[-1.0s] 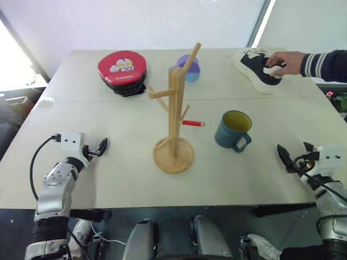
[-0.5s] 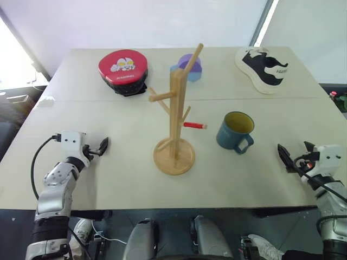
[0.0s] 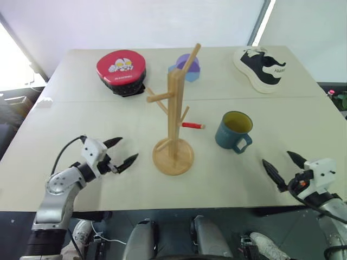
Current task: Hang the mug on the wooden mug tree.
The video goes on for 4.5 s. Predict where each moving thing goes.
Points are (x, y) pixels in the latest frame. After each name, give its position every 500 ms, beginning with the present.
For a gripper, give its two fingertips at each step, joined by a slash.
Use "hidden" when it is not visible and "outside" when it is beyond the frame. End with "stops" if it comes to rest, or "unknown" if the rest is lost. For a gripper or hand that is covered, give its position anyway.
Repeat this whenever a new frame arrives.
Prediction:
blue mug with yellow-green interior: (234, 131) (234, 131) (237, 131) (238, 131) (236, 141) (205, 156) (200, 146) (192, 147) (189, 147) (185, 147)
left gripper: (123, 138)/(138, 154) (159, 159)/(166, 187) (162, 156)/(170, 185) (164, 154)/(173, 183) (163, 153)/(172, 181) (145, 140)/(156, 164) (136, 128)/(146, 152) (140, 125)/(149, 151) (141, 121)/(152, 148) (144, 119)/(155, 146)
right gripper: (262, 159)/(287, 151) (232, 150)/(256, 143) (244, 146)/(269, 142) (245, 141)/(266, 138) (250, 141)/(255, 139) (222, 139)/(224, 134) (216, 123)/(218, 117) (207, 123)/(209, 117) (199, 127)/(204, 107) (198, 127)/(203, 103)

